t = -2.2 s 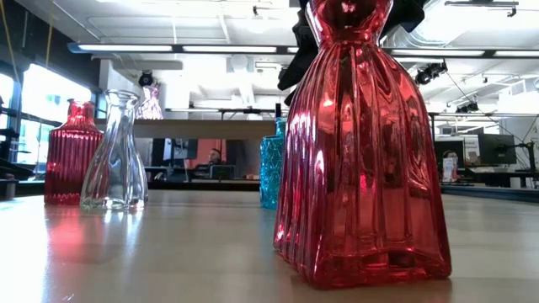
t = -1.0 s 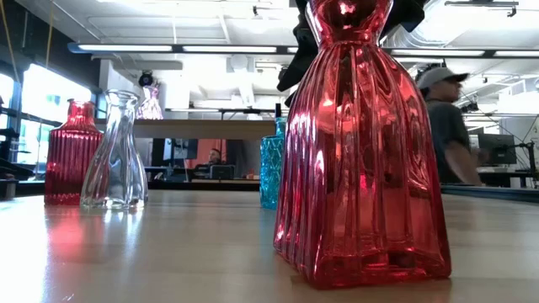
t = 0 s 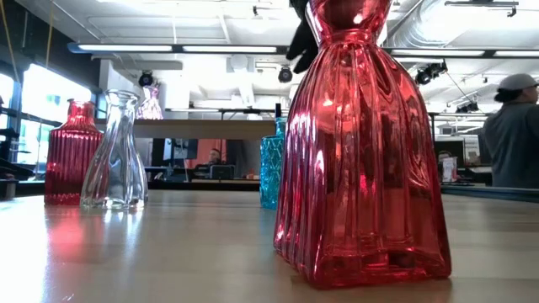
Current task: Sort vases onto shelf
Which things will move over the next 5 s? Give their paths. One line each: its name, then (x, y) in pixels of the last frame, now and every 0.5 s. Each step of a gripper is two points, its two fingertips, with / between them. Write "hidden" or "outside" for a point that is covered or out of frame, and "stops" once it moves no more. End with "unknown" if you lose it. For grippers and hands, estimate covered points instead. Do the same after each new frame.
blue textured glass vase: (283, 167) (283, 167) (283, 167) (283, 167) (283, 167) (283, 167) (284, 167) (285, 167) (285, 167) (284, 167) (273, 155)
robot's right gripper: (290, 61)/(295, 72) (288, 91)/(295, 101) (286, 98)/(293, 107) (288, 101)/(295, 110) (290, 104)/(298, 111) (292, 102)/(300, 110) (289, 112)/(297, 120) (290, 125)/(298, 132) (290, 131)/(295, 135) (289, 132)/(289, 132) (285, 127)/(285, 127)

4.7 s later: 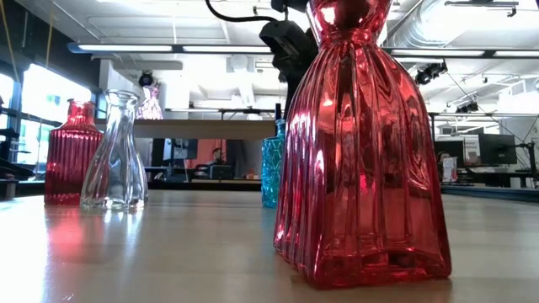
blue textured glass vase: (284, 167) (266, 146) (253, 83) (261, 80) (268, 76) (267, 77) (266, 79) (264, 81) (262, 86) (261, 96) (263, 103)
robot's left gripper: outside outside outside outside outside (211, 4)/outside (209, 9)/(215, 4) (210, 10)/(215, 5) (210, 10)/(215, 5) (214, 15)/(220, 10) (218, 23)/(223, 18)
robot's right gripper: (289, 132)/(289, 132) (274, 107)/(274, 107) (261, 50)/(261, 50) (263, 33)/(263, 33) (273, 52)/(273, 52) (273, 51)/(273, 51) (270, 52)/(270, 52) (273, 63)/(273, 63) (269, 64)/(269, 64) (268, 80)/(268, 80) (269, 85)/(269, 85)

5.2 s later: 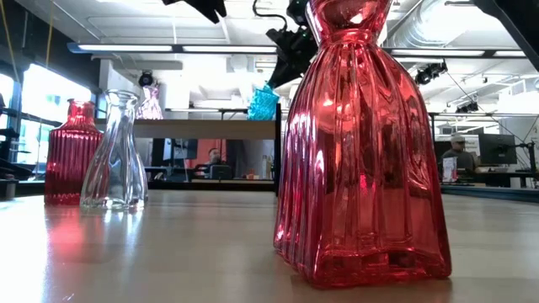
robot's right gripper: (268, 85)/(268, 85) (265, 89)/(265, 89) (263, 89)/(263, 89) (265, 85)/(265, 85) (268, 89)/(268, 89) (268, 88)/(268, 89) (265, 85)/(267, 87) (260, 87)/(262, 89) (258, 84)/(261, 87) stops

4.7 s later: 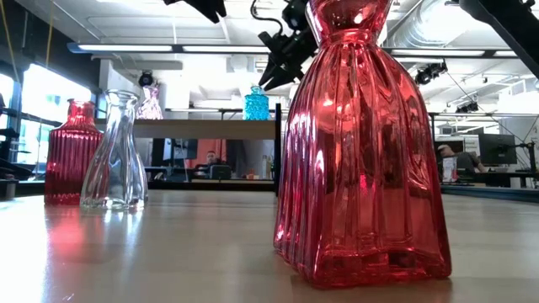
robot's left gripper: (218, 23)/(223, 18) (218, 23)/(223, 18) (218, 23)/(223, 18) (218, 23)/(223, 18) (218, 22)/(223, 17) (204, 27)/(209, 23) (171, 28)/(173, 22) (123, 57)/(124, 52) (86, 91)/(87, 88) (83, 95)/(84, 91) (88, 94)/(89, 91)
robot's right gripper: (258, 84)/(261, 88) (257, 88)/(261, 91) (256, 91)/(260, 94) (256, 90)/(260, 93) (258, 79)/(262, 83) (276, 48)/(279, 52) (290, 47)/(293, 52) (284, 28)/(287, 34) (281, 9)/(285, 16) stops

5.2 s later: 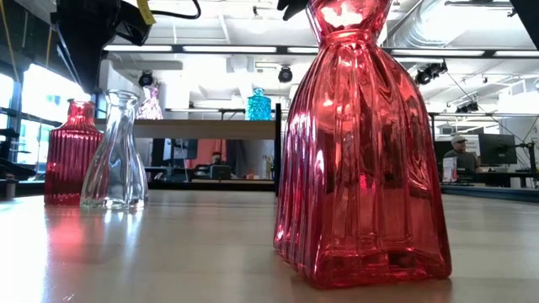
red ribbed cylindrical vase: (76, 157) (72, 157) (67, 157) (64, 157) (67, 157) (70, 156) (72, 145) (84, 107) (112, 66) (148, 48) (170, 60)
clear flared glass vase: (117, 156) (117, 156) (117, 156) (117, 156) (117, 156) (117, 156) (117, 156) (118, 156) (128, 156) stops
robot's left gripper: (88, 94)/(89, 91) (85, 93)/(85, 89) (85, 95)/(85, 91) (73, 110)/(72, 107) (74, 111)/(74, 110) (75, 110)/(75, 109) (72, 96)/(72, 96) (73, 70)/(73, 69) (102, 22)/(103, 21) (131, 15)/(132, 15) (156, 30)/(156, 30)
robot's right gripper: (281, 10)/(285, 17) (281, 10)/(285, 17) (281, 10)/(285, 17) (281, 10)/(285, 17) (281, 10)/(285, 17) (281, 10)/(285, 17) (281, 10)/(285, 17) (280, 10)/(284, 17) (279, 11)/(284, 18) (280, 13)/(284, 19) (277, 27)/(281, 32)

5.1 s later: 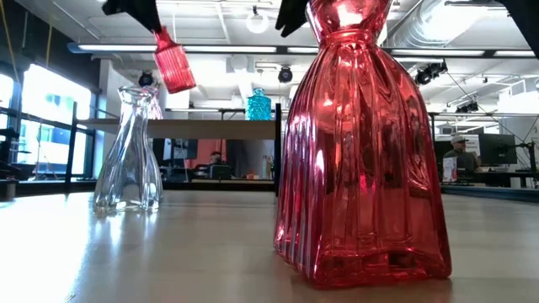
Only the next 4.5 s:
red ribbed cylindrical vase: (174, 63) (176, 78) (178, 93) (178, 101) (179, 102) stops
robot's left gripper: (159, 36)/(160, 35) (175, 54)/(175, 54) (170, 69)/(171, 68) (173, 79)/(173, 79) stops
robot's right gripper: (278, 31)/(282, 36) (284, 42)/(288, 46) stops

